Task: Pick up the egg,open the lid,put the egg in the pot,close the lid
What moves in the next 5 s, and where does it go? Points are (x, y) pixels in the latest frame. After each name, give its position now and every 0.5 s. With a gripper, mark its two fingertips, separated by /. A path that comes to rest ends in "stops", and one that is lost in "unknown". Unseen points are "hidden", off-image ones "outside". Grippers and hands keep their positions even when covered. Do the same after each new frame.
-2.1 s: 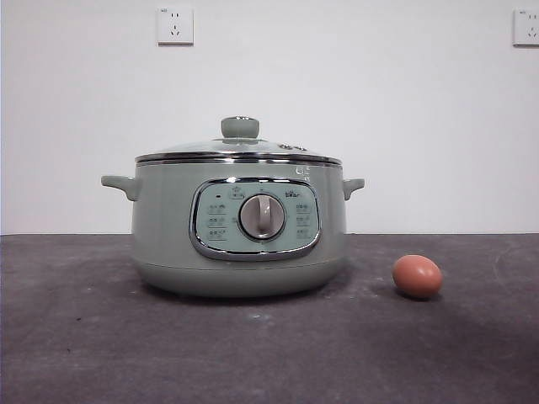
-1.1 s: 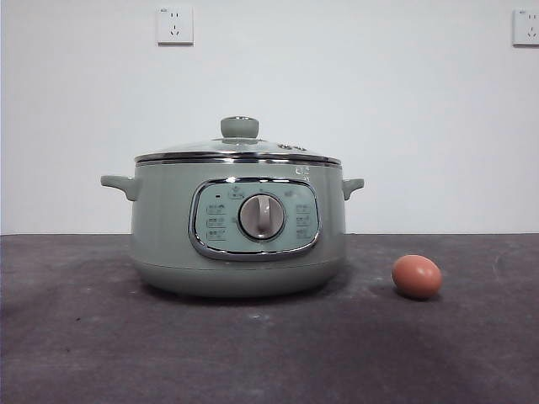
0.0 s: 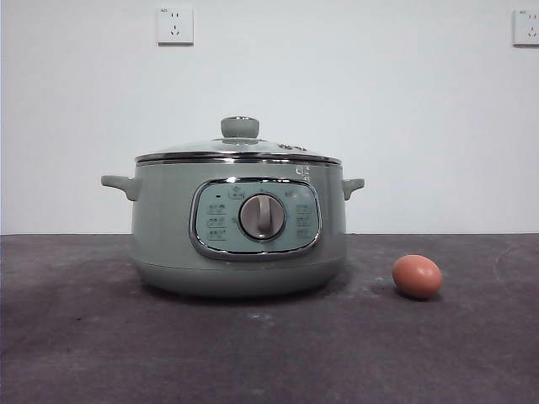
brown egg: (417, 277) (417, 277) (417, 277) (418, 277) (421, 269) (437, 167) (482, 50) (501, 29) (503, 27) (503, 27) (448, 37)
left gripper: outside outside outside outside outside outside (145, 48)/(202, 13) (204, 129)/(259, 113) (221, 130)/(257, 126) (221, 120)/(255, 117) outside
right gripper: outside outside (414, 180)/(487, 194) (395, 249)/(458, 253) (404, 271)/(444, 269) (419, 167)/(461, 167) (462, 47)/(512, 54) (481, 26)/(535, 33) (483, 24)/(537, 31) (483, 24)/(537, 31) (429, 32)/(478, 42)

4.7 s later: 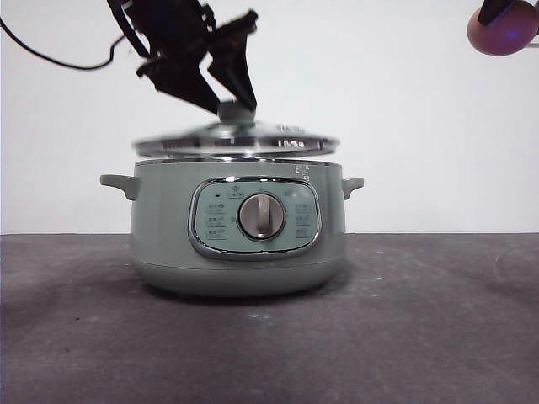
brown egg: (503, 27) (400, 46) (291, 125) hidden hidden hidden hidden hidden hidden hidden hidden
glass pot lid with knob: (236, 135) hidden hidden hidden hidden (141, 3) (201, 78) (230, 125) (237, 141) (239, 144) (241, 145)
left gripper: (220, 112)/(253, 109) outside outside outside outside outside (195, 57)/(232, 56) (216, 100)/(250, 97) (223, 124)/(256, 121) (224, 128)/(258, 124) (226, 129)/(259, 126)
right gripper: (483, 24)/(537, 31) (381, 40)/(425, 52) (274, 121)/(308, 127) (224, 200)/(264, 202) (220, 192)/(263, 194) outside outside outside outside outside outside

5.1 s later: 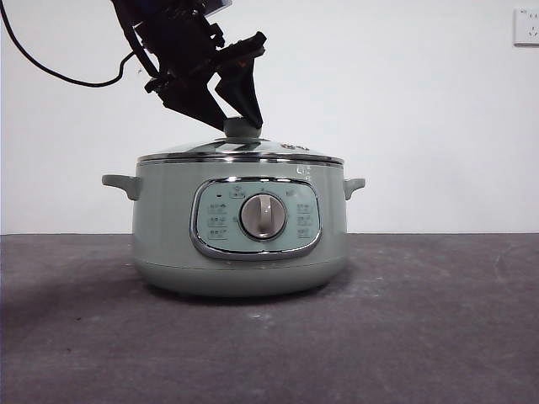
left gripper: (226, 130)/(259, 126) (216, 112)/(261, 101) (211, 100)/(263, 86) outside outside outside outside outside outside outside outside

